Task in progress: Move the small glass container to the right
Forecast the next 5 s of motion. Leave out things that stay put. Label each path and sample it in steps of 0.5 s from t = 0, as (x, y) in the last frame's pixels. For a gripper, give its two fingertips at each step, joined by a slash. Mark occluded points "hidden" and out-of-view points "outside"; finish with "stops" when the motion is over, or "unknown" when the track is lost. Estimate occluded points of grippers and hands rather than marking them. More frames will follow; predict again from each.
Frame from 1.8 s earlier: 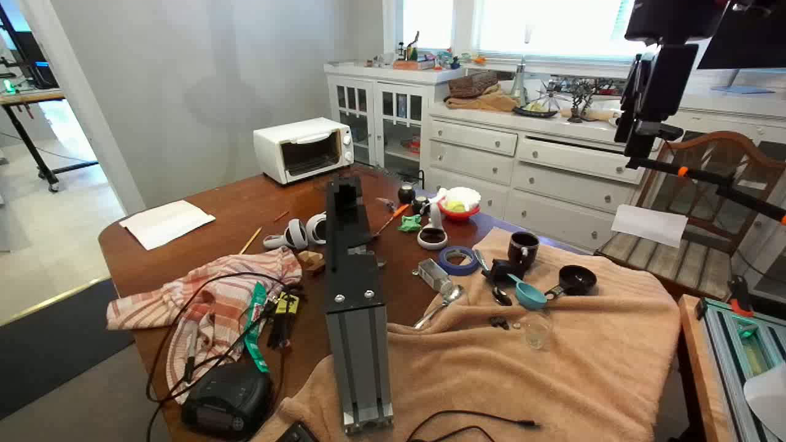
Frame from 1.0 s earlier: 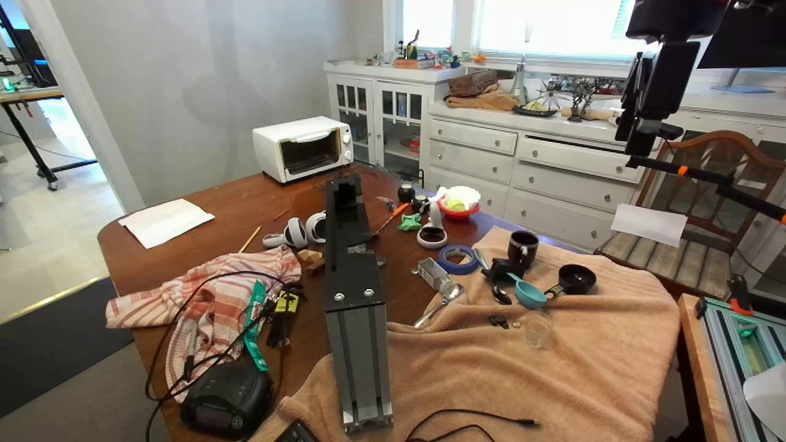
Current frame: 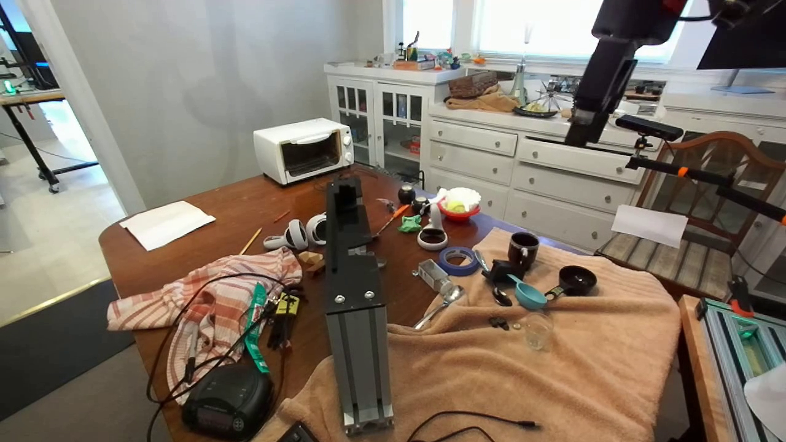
gripper: (589, 141)/(578, 146) (524, 153)/(490, 155) (514, 187)/(475, 194) (501, 233)/(462, 242) (503, 234)/(469, 247) (485, 256)/(456, 270) (477, 274)/(448, 288) (475, 275)/(446, 289) (472, 278)/(442, 290) (463, 280)/(436, 290) (454, 284)/(439, 290)

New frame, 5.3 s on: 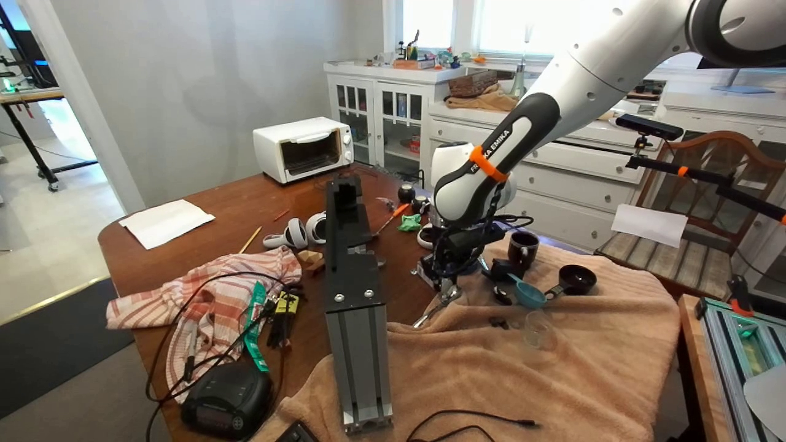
small glass shaker jar: (434, 275) (440, 272) (452, 262) (461, 259) (470, 257) (485, 256) (495, 255) (492, 248) (489, 242) (494, 236) (495, 218)
gripper: (452, 284)/(439, 290) (458, 281)/(445, 287) (473, 265)/(460, 275) (479, 259)/(470, 271) (486, 249)/(482, 262) (503, 241)/(501, 254) (508, 240)/(507, 254) (509, 229)/(509, 244) (501, 221)/(502, 235) (506, 217)/(508, 231) (504, 199)/(506, 212)

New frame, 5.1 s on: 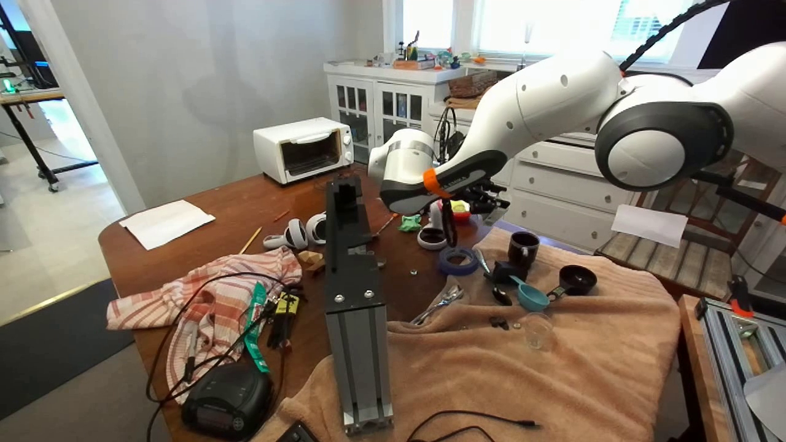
small glass shaker jar: (495, 212) (501, 209) (507, 206) (508, 211) (500, 221) (501, 231) stops
gripper: (505, 190)/(507, 203) (508, 172)/(512, 184) (515, 179)/(519, 190) (519, 187)/(523, 197) (507, 199)/(512, 208) (508, 206)/(513, 215) (513, 209)/(518, 217) (514, 214)/(519, 222) (508, 219)/(512, 227) stops

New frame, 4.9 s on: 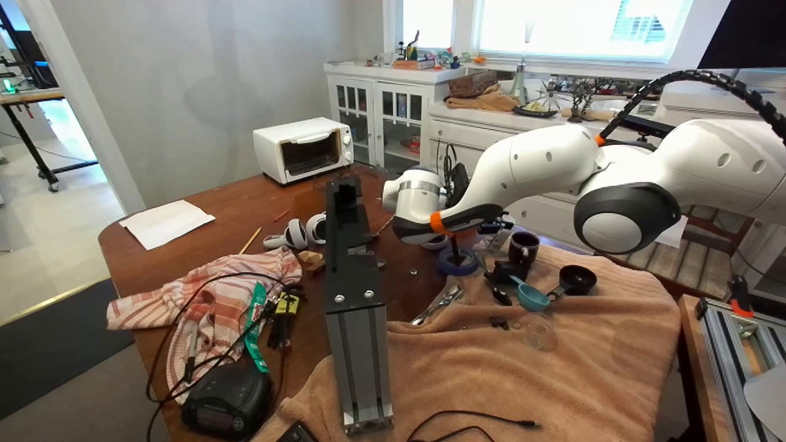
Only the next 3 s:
gripper: (507, 214)/(511, 224) (512, 214)/(516, 224) (513, 215)/(518, 225) (510, 213)/(517, 228) (503, 207)/(511, 227) (496, 191)/(500, 211) (500, 173)/(496, 189)

